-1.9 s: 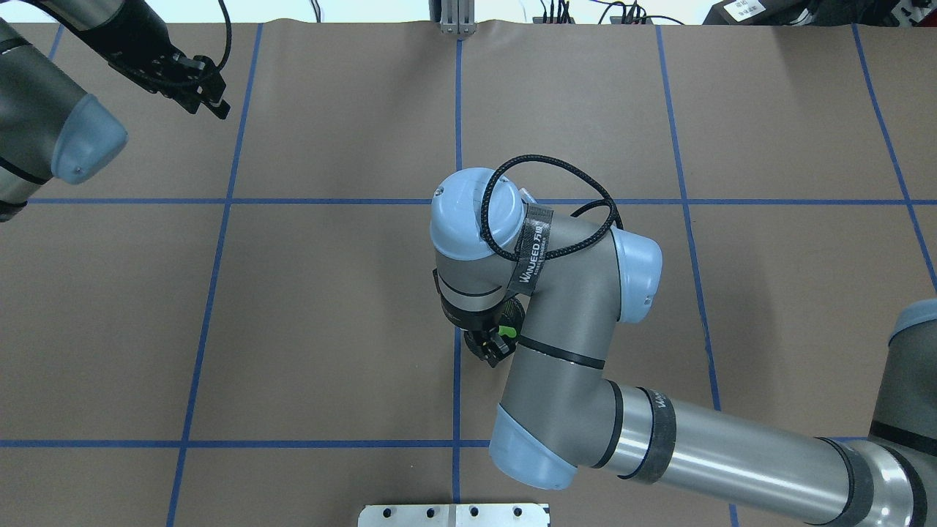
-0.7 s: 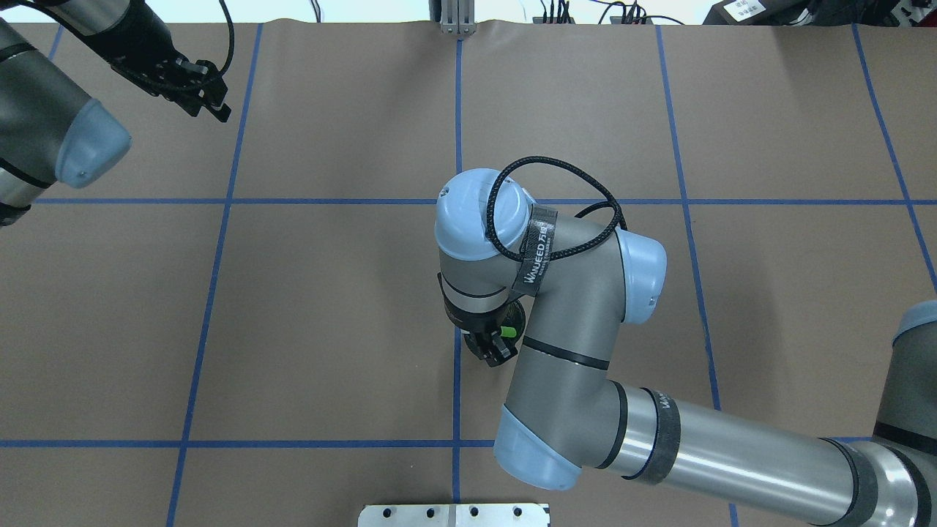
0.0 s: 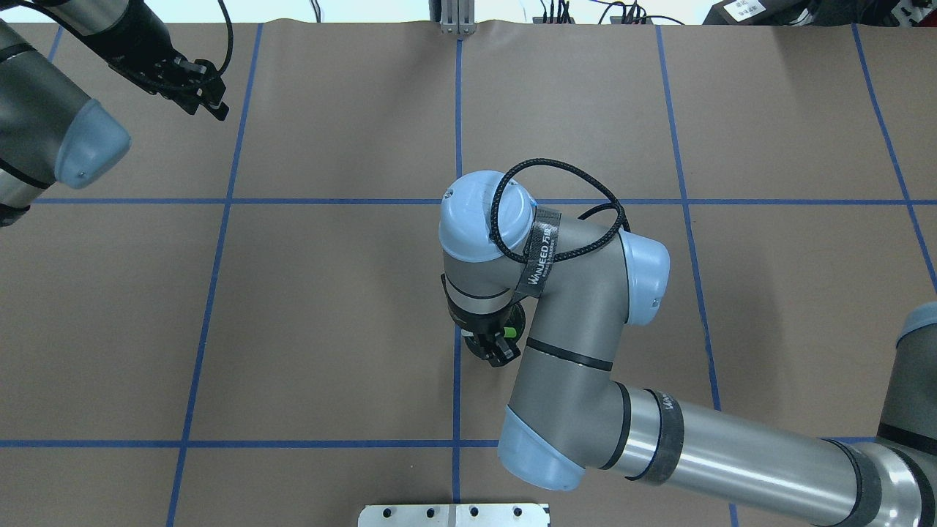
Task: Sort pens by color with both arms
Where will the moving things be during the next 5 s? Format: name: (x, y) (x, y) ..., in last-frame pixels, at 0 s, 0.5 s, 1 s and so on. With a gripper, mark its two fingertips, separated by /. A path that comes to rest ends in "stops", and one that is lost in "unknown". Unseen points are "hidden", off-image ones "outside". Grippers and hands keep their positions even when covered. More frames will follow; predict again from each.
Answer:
robot's left gripper: (197, 110)/(225, 116) (198, 111)/(226, 116) (200, 114)/(228, 119) (202, 115)/(229, 121) (204, 118)/(232, 124) (204, 119)/(232, 125) (203, 132)/(230, 138) (202, 143)/(229, 149) (187, 156)/(213, 162) (167, 172)/(193, 178) (161, 176)/(188, 182)
robot's right gripper: (468, 326)/(487, 353) (471, 330)/(485, 350) (472, 332)/(484, 349) (478, 336)/(486, 347) (478, 333)/(484, 343) (476, 317)/(483, 327) (441, 295)/(449, 306) (431, 257)/(441, 266) (421, 209)/(433, 215) (420, 194)/(431, 197) (431, 197)/(442, 197)

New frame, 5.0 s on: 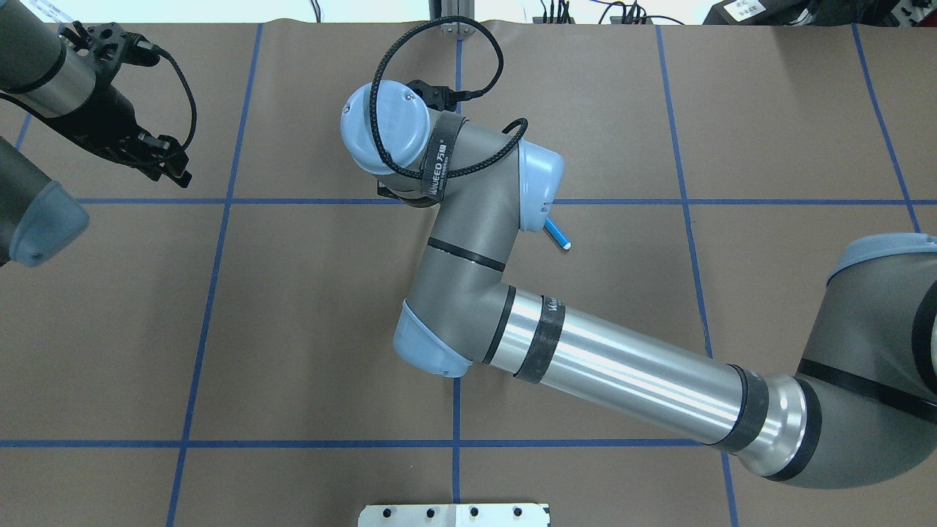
robot's left gripper: (161, 176)/(188, 182) (161, 177)/(188, 183) (162, 177)/(188, 184) (168, 175)/(195, 181) (205, 167)/(233, 170) (294, 200)/(322, 198) (381, 259)/(410, 259) (455, 301)/(484, 305) (491, 288)/(521, 293) (486, 276)/(515, 282) (496, 292)/(524, 299)
robot's right gripper: (431, 197)/(442, 197) (438, 209)/(448, 208) (430, 209)/(449, 207) (416, 203)/(468, 200) (483, 176)/(541, 168) (570, 149)/(628, 138) (646, 119)/(705, 107) (656, 119)/(715, 107) stops

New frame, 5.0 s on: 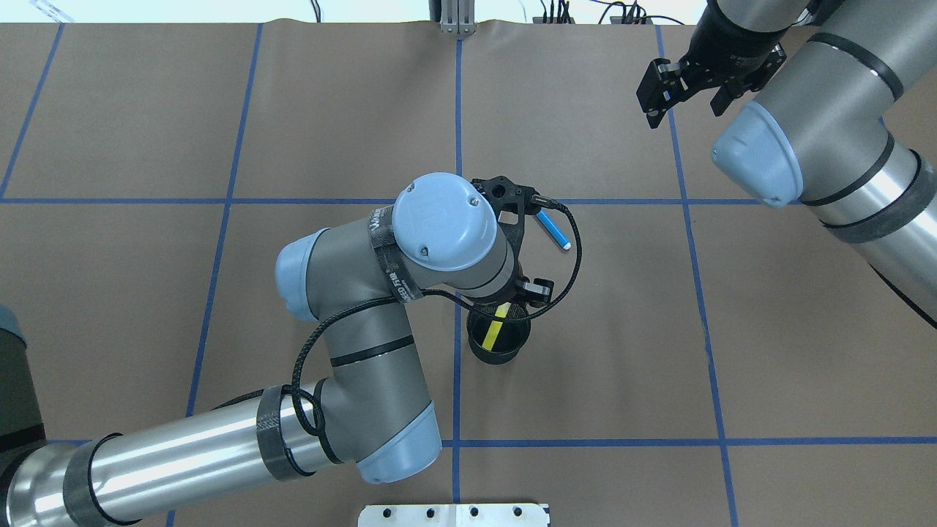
yellow marker: (498, 319) (498, 319) (498, 319) (498, 319) (497, 319) (495, 318) (493, 318) (491, 313) (491, 305) (468, 264) (436, 207)
robot's left gripper: (496, 293)/(525, 299) (504, 294)/(532, 301) (499, 286)/(527, 293) (496, 285)/(520, 291) (497, 286)/(517, 291) (494, 287)/(513, 292) (494, 287)/(510, 292) (498, 285)/(508, 288) (493, 271)/(504, 274) (487, 240)/(499, 243) (456, 178)/(468, 180)

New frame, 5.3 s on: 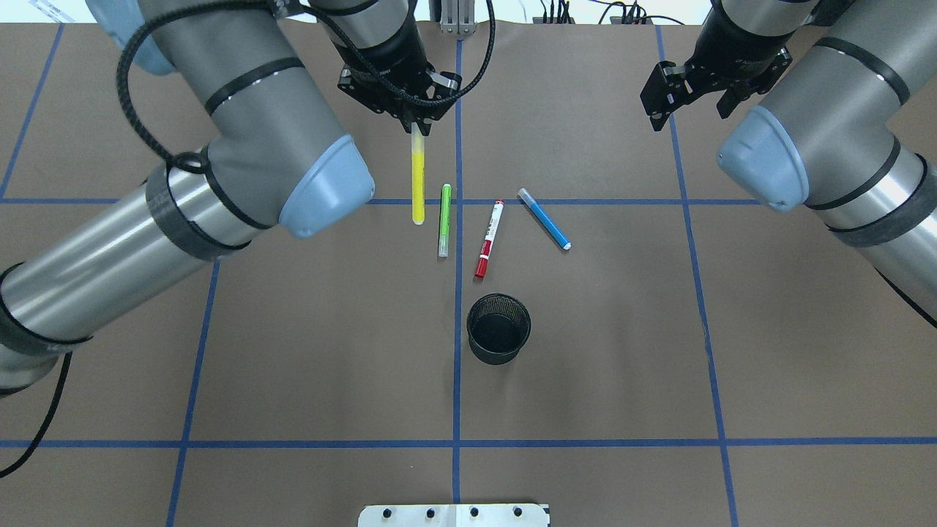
yellow marker: (417, 173) (390, 153) (381, 159) (389, 197) (397, 226) (398, 224) (409, 228) stops
robot's left gripper: (416, 130)/(427, 131) (380, 99)/(390, 101) (375, 117)/(385, 118) (392, 166)/(402, 167) (396, 186)/(406, 187) (398, 184)/(408, 185) (407, 188)/(417, 188) (409, 191)/(419, 192) (402, 185)/(430, 186) (370, 152)/(423, 152) (268, 128)/(325, 126)
robot's right gripper: (656, 126)/(717, 114) (658, 126)/(720, 114) (658, 125)/(720, 113) (656, 123)/(718, 111) (656, 120)/(719, 108) (657, 120)/(719, 108) (657, 120)/(719, 108) (656, 120)/(719, 108) (656, 120)/(719, 108) (663, 113)/(728, 103) (683, 107)/(750, 98)

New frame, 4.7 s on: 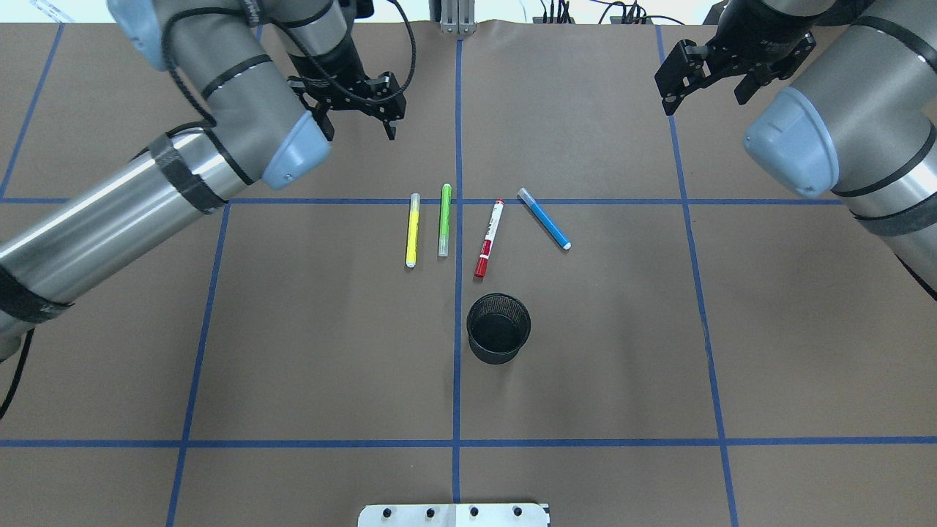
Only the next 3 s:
robot's left gripper: (331, 137)/(387, 136) (210, 123)/(268, 122) (76, 92)/(136, 97) outside/(21, 79) outside outside outside
robot's right gripper: (669, 110)/(736, 100) (705, 102)/(771, 93) (752, 72)/(815, 66) (805, 59)/(863, 56) (884, 86)/outside (936, 134)/outside outside

